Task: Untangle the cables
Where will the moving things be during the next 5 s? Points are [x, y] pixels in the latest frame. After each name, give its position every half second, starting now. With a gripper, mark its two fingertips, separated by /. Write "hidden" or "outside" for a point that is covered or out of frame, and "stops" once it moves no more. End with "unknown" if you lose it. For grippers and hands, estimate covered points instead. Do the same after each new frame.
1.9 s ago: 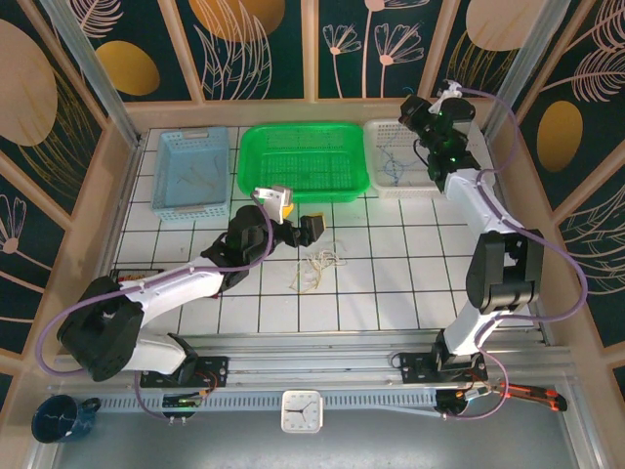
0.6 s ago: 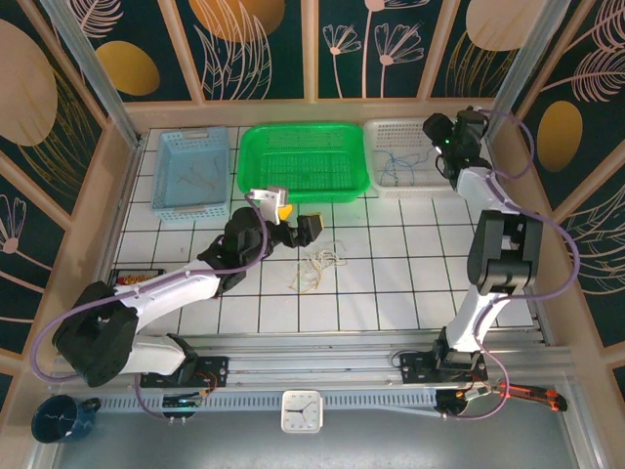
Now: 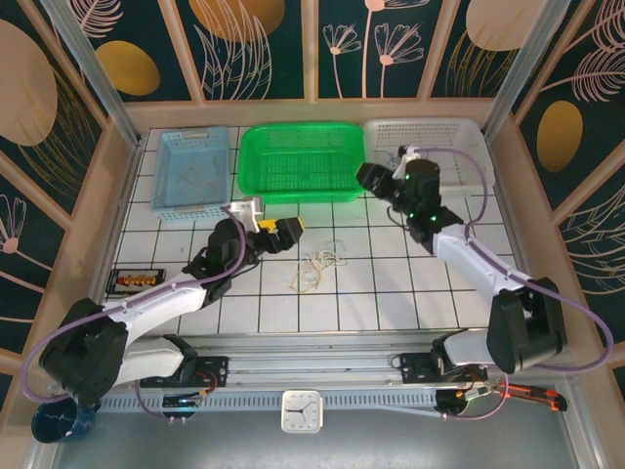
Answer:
yellow cable: [309, 276] [309, 276] [309, 273] [309, 271] [309, 270] [307, 271] [307, 272] [307, 272] [308, 265] [305, 247] [304, 229]
robot's left gripper: [275, 221]/[300, 219] [268, 208]/[291, 202] [263, 239]/[287, 232] [272, 256]/[293, 250] [279, 271]/[297, 269] [281, 274]/[293, 272] [286, 277]/[297, 276] [291, 275]/[298, 274] [297, 267]/[297, 267] [296, 231]/[296, 231] [290, 223]/[290, 223]
robot's right gripper: [361, 168]/[376, 174] [309, 244]/[325, 242] [302, 260]/[311, 259] [319, 241]/[328, 241] [318, 237]/[327, 237] [304, 244]/[312, 244] [301, 247]/[309, 247] [302, 248]/[310, 249] [311, 253]/[318, 254] [318, 258]/[329, 260] [316, 244]/[328, 246]

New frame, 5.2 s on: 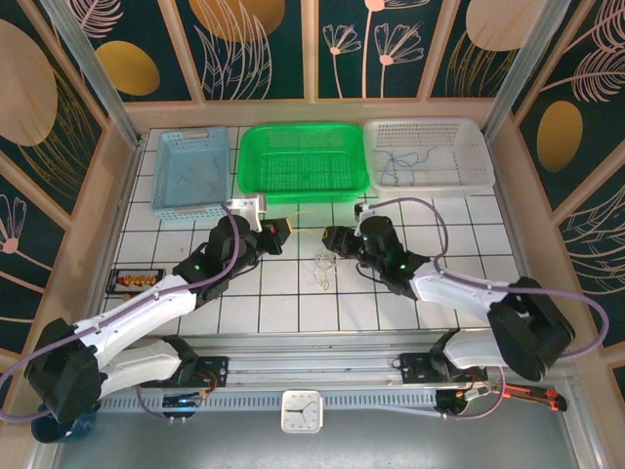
yellow cable: [304, 222] [306, 220] [308, 219] [313, 217] [321, 212] [319, 206] [310, 204] [300, 204] [305, 201] [302, 208] [271, 189]
robot's left gripper: [288, 221]/[288, 221] [288, 218]/[288, 218] [288, 219]/[288, 219] [290, 221]/[292, 221] [283, 224]/[302, 225] [289, 228]/[309, 229] [296, 222]/[314, 221] [296, 218]/[313, 215] [297, 213]/[303, 211] [296, 218]/[296, 218] [286, 194]/[287, 194]
robot's right gripper: [326, 232]/[338, 234] [334, 218]/[351, 219] [319, 216]/[334, 216] [332, 213]/[333, 213] [341, 210]/[341, 210] [338, 202]/[338, 203] [330, 202]/[330, 202] [317, 203]/[317, 203] [315, 205]/[315, 205] [340, 197]/[340, 197] [326, 209]/[334, 212]

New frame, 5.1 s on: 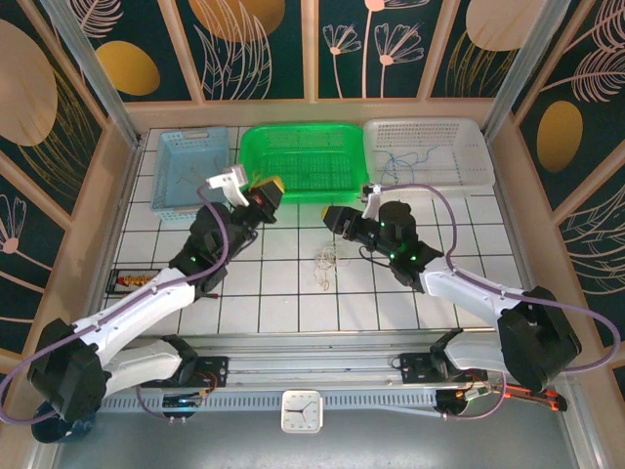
yellow cable: [264, 184] [225, 159] hidden [207, 169] [207, 172] stops
yellow cable: [327, 268] [327, 268] [327, 268] [327, 268] [327, 268] [327, 268] [327, 265] [327, 260] [327, 255] [328, 253] [330, 248]
white cable: [324, 268] [324, 268] [324, 268] [324, 268] [324, 268] [324, 268] [324, 266] [325, 262] [325, 259] [326, 256] [328, 254]
robot's left gripper: [277, 179]/[278, 179] [221, 151]/[221, 151] [195, 146]/[197, 145] [182, 144]/[211, 129] [200, 159]/[227, 149] [243, 216]/[267, 208] [257, 228]/[280, 219] [260, 228]/[282, 219] [261, 228]/[283, 219] [270, 222]/[289, 217] [294, 227]/[310, 228]
robot's right gripper: [324, 211]/[333, 214] [333, 212]/[343, 215] [343, 220]/[354, 224] [343, 226]/[355, 229] [337, 243]/[350, 245] [325, 276]/[339, 275] [326, 288]/[339, 287] [330, 282]/[331, 282] [335, 243]/[335, 243] [336, 234]/[336, 234] [338, 229]/[338, 229]

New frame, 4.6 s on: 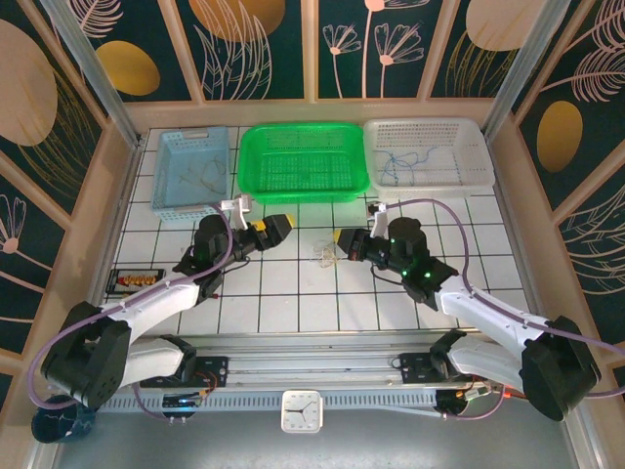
yellow cable: [328, 252] [331, 247] [331, 245] [331, 244] [331, 244] [331, 244] [332, 245] [333, 246] [331, 243] stops
robot's left gripper: [273, 222]/[291, 218] [298, 227]/[313, 229] [311, 223]/[324, 232] [322, 226]/[332, 235] [326, 225]/[334, 232] [327, 226]/[334, 232] [324, 226]/[334, 235] [320, 225]/[332, 237] [330, 218]/[339, 228] [337, 224]/[337, 224] [335, 222]/[335, 222]
robot's right gripper: [336, 233]/[336, 233] [338, 227]/[338, 227] [338, 220]/[338, 220] [337, 222]/[337, 222] [337, 222]/[337, 222] [337, 222]/[337, 222] [341, 221]/[341, 221] [345, 218]/[345, 218] [336, 221]/[336, 221] [331, 221]/[331, 221] [335, 217]/[342, 215]

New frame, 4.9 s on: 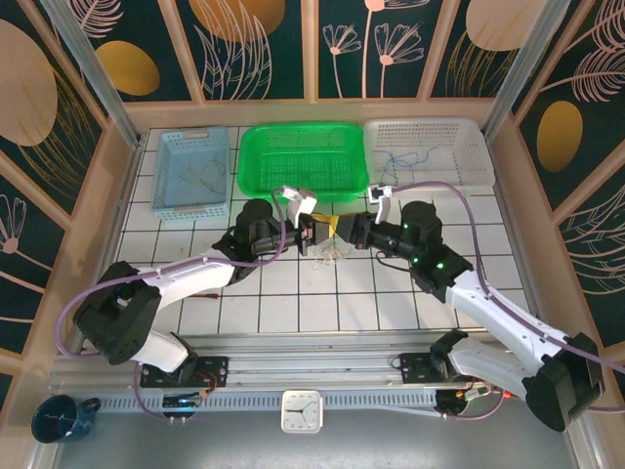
yellow cable: [333, 241] [333, 232] [333, 222] [333, 213] [333, 210] [332, 199] [321, 181] [289, 168] [251, 169] [214, 170] [206, 174]
white cable: [332, 255] [332, 255] [332, 254] [333, 255] [336, 262] [340, 267] stops
robot's left gripper: [336, 223]/[336, 223] [333, 217]/[333, 217] [336, 205]/[336, 205] [338, 201]/[338, 201] [338, 200]/[338, 200] [333, 184]/[333, 184] [327, 175]/[327, 175] [254, 138]/[254, 138] [189, 135]/[189, 135] [185, 153]/[208, 143] [192, 142]/[219, 131]
robot's right gripper: [332, 219]/[337, 218] [356, 216]/[370, 215] [355, 229]/[371, 226] [339, 232]/[356, 227] [321, 219]/[331, 216] [334, 243]/[341, 241] [337, 238]/[347, 236] [341, 239]/[354, 237] [347, 241]/[363, 240] [350, 243]/[366, 242] [349, 245]/[365, 244]

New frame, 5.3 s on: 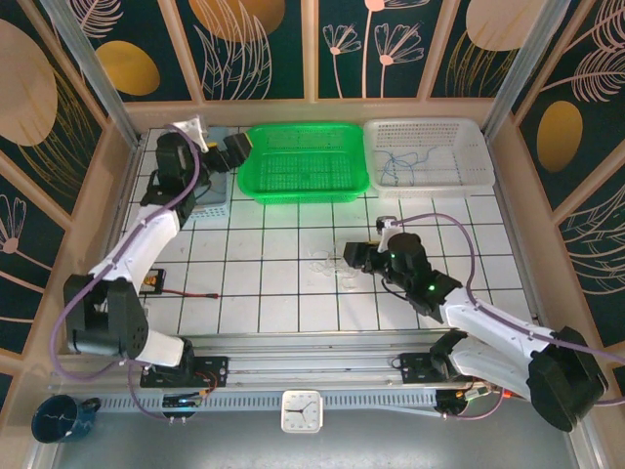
white cable: [326, 263] [326, 263] [326, 263] [326, 263] [325, 254] [328, 245] [329, 240] [324, 222] [329, 196] [346, 184] [336, 190]
white cable: [343, 270] [343, 270] [343, 270] [343, 270] [343, 270] [339, 266] [335, 264] [329, 256] [322, 252] [314, 267] [307, 280]
robot's left gripper: [216, 145]/[243, 137] [243, 203]/[267, 196] [246, 218]/[269, 209] [245, 218]/[268, 208] [246, 215]/[267, 206] [256, 205]/[275, 204] [295, 224]/[315, 237] [318, 214]/[336, 227] [323, 232]/[331, 237] [321, 244]/[322, 245] [313, 230]/[327, 240]
robot's right gripper: [346, 245]/[363, 245] [334, 241]/[352, 240] [306, 245]/[323, 241] [304, 250]/[313, 248] [309, 226]/[310, 226] [320, 205]/[320, 205] [321, 197]/[322, 197] [318, 194]/[318, 194] [324, 143]/[325, 143] [347, 124]/[348, 124] [344, 138]/[344, 138]

